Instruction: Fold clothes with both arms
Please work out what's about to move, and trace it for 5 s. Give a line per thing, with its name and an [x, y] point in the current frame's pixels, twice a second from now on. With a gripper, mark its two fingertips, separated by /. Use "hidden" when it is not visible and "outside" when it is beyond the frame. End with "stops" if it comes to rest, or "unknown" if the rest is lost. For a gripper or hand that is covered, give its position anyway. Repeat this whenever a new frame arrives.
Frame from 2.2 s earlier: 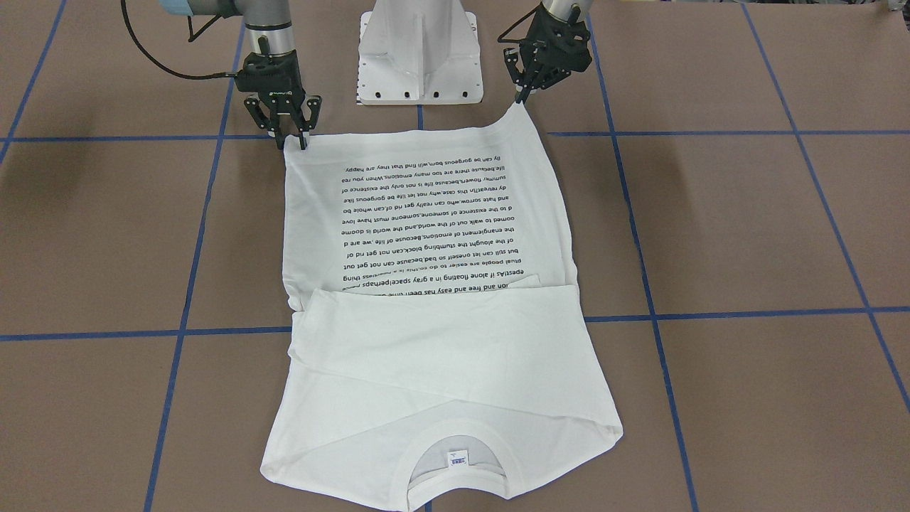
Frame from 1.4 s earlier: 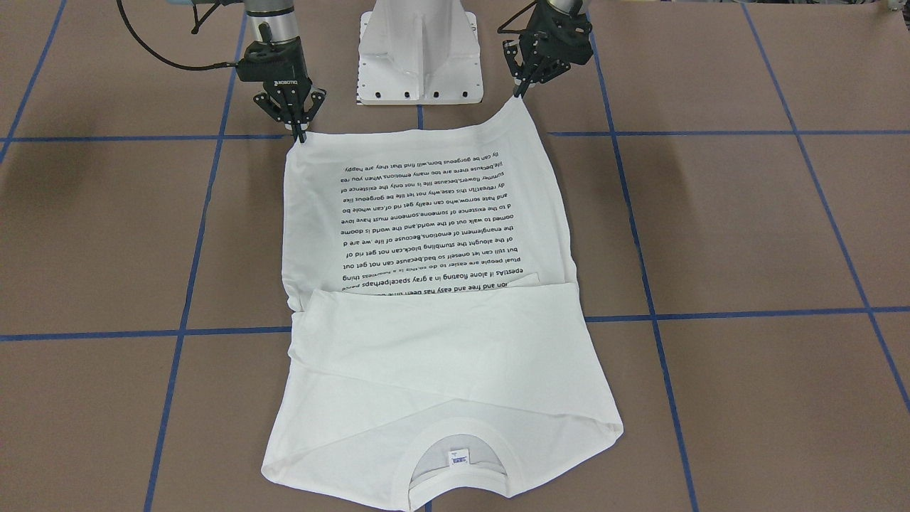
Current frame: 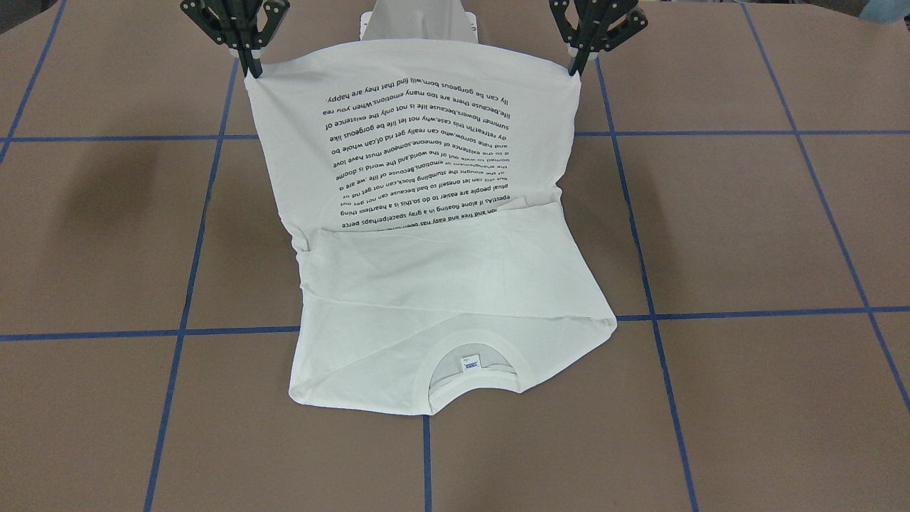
white printed T-shirt: [432, 225] [439, 275] [442, 289] [445, 299] [448, 307] [448, 307] [448, 307] [448, 307] [448, 307] [448, 307] [458, 305]
robot's left gripper: [574, 74]/[573, 74] [609, 171]/[608, 171] [608, 272]/[607, 272] [608, 315]/[607, 315] [607, 326]/[604, 326] [625, 294]/[588, 286] [607, 220]/[559, 211] [579, 202]/[536, 195] [565, 201]/[538, 198] [560, 202]/[543, 200] [567, 206]/[565, 206]
robot's right gripper: [256, 78]/[254, 78] [251, 175]/[248, 175] [278, 284]/[275, 283] [313, 357]/[311, 357] [308, 364]/[304, 363] [337, 353]/[290, 347] [336, 335]/[276, 329] stops

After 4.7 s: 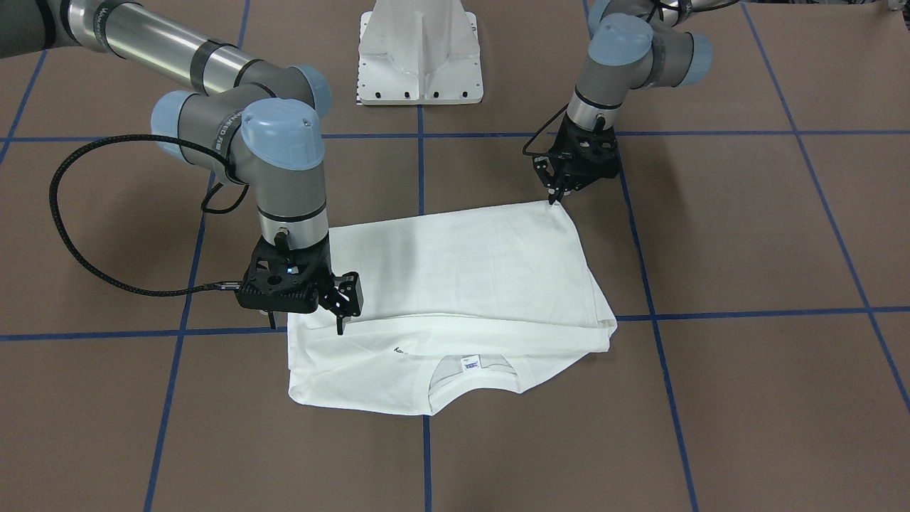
white printed T-shirt: [448, 307] [462, 303] [501, 324] [543, 348] [566, 361] [566, 361] [566, 361] [566, 361] [566, 361] [566, 361] [519, 346]
robot's left gripper: [554, 203]/[553, 203] [584, 215]/[582, 214] [687, 298]/[685, 298] [722, 423]/[719, 423] [722, 436]/[688, 429] [743, 400]/[679, 383] [746, 391]/[683, 374] stops
robot's right gripper: [339, 331]/[279, 326] [342, 329]/[282, 324] [346, 326]/[287, 321] [355, 319]/[296, 315] [390, 306]/[335, 300] [452, 333]/[405, 323] [461, 352]/[422, 343] [461, 352]/[427, 344] [460, 349]/[429, 342] [449, 346]/[447, 346] [437, 321]/[435, 321]

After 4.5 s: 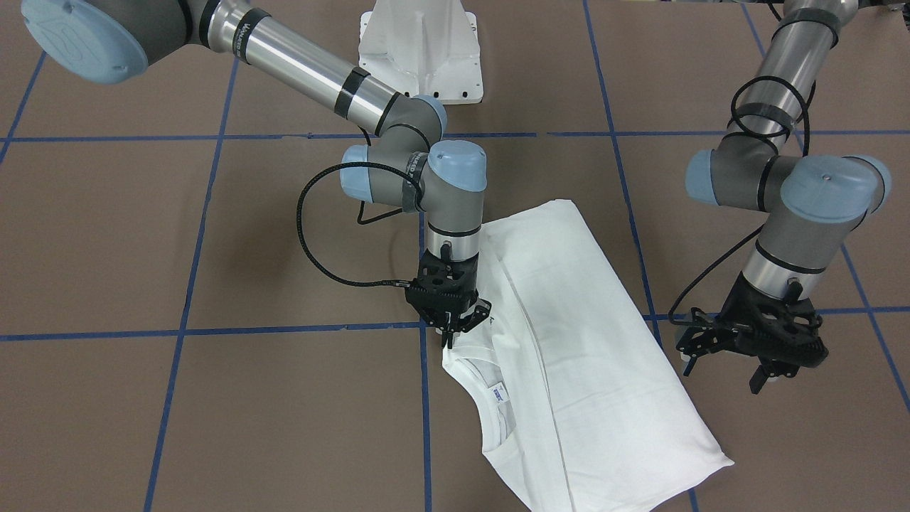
white printed T-shirt: [566, 361] [517, 345] [467, 329] [429, 317] [424, 316] [421, 316] stops
robot's right gripper: [449, 346]/[447, 346] [434, 319]/[432, 318] [355, 261]/[353, 260] [328, 242]/[326, 241] [340, 238]/[317, 235] [394, 251]/[342, 245] [407, 259]/[358, 253] [401, 255]/[353, 249] [372, 252]/[325, 247] [291, 236]/[240, 230] [302, 225]/[249, 220]

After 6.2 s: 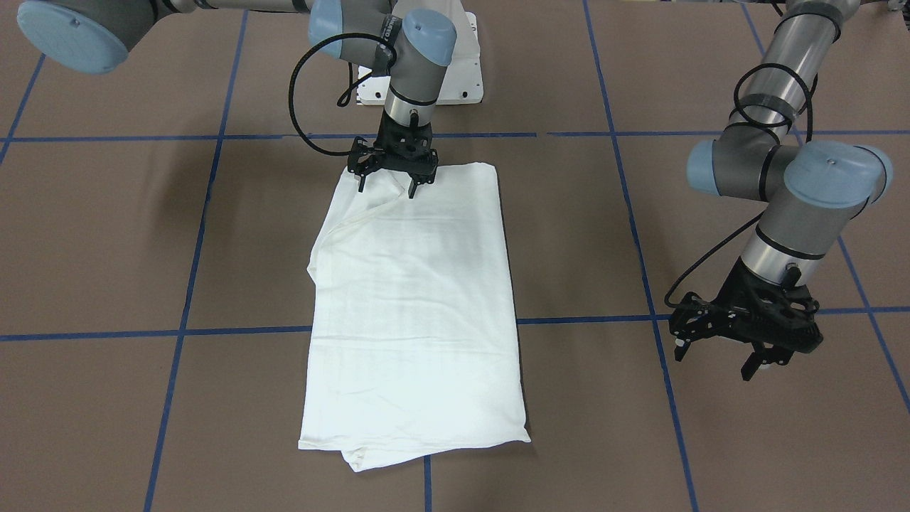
robot's left gripper: [741, 375]/[680, 357] [742, 375]/[680, 357] [742, 375]/[680, 357] [736, 368]/[675, 348] [700, 295]/[643, 276] [597, 207]/[548, 192] [536, 179]/[492, 172] [517, 173]/[476, 170] [514, 174]/[474, 171] [507, 171]/[467, 168] [506, 172]/[465, 169]
robot's right gripper: [408, 196]/[363, 190] [391, 191]/[347, 183] [338, 173]/[292, 161] [319, 153]/[269, 142] [344, 139]/[291, 141] [312, 139]/[263, 144] [291, 150]/[248, 149] stops

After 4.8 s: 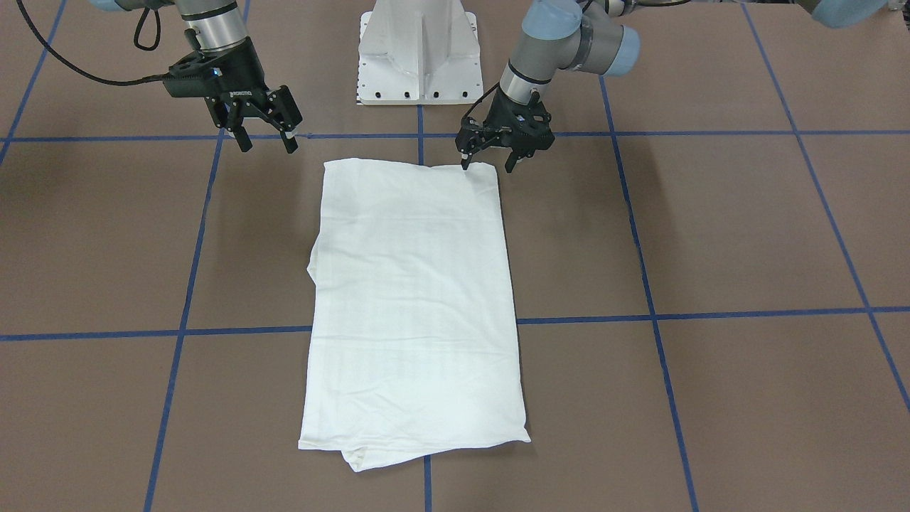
robot's left gripper: [506, 171]/[466, 168] [504, 172]/[465, 169] [491, 175]/[464, 173] [484, 177]/[469, 176] [475, 175]/[474, 175] stops
robot's right gripper: [293, 153]/[250, 152] [293, 152]/[251, 151] [293, 152]/[251, 151] [294, 152]/[252, 151] [311, 152]/[273, 147] [365, 164]/[330, 151] [370, 172]/[340, 155] [372, 175]/[344, 158] [373, 176]/[346, 159] [373, 181]/[351, 167] [367, 181]/[360, 176]

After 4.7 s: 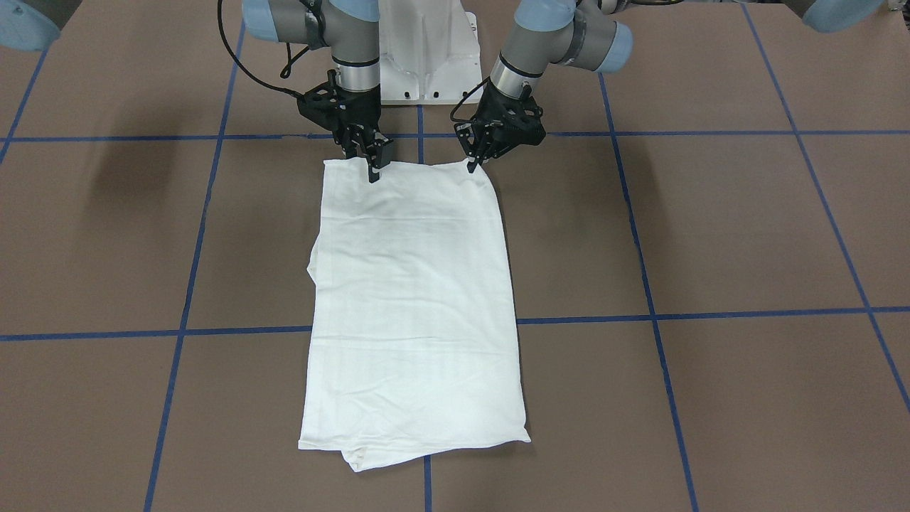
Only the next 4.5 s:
white printed T-shirt: [412, 313] [409, 297] [407, 278] [414, 218] [418, 199] [419, 226] [420, 240] [421, 248] stops
robot's left gripper: [473, 171]/[472, 171] [472, 171]/[471, 171] [467, 132]/[466, 132] [481, 48]/[480, 48] [488, 96]/[487, 96] [501, 187]/[499, 187] [504, 263]/[503, 263] [503, 286]/[502, 286] [548, 296]/[505, 289] [580, 303]/[525, 290]
robot's right gripper: [374, 182]/[353, 169] [363, 179]/[362, 178] [350, 132]/[349, 132] [338, 73]/[337, 73] [340, 105]/[339, 104] [350, 189]/[348, 188] [366, 254]/[365, 254] [372, 275]/[371, 274] [396, 277]/[370, 267] [431, 273]/[387, 255]

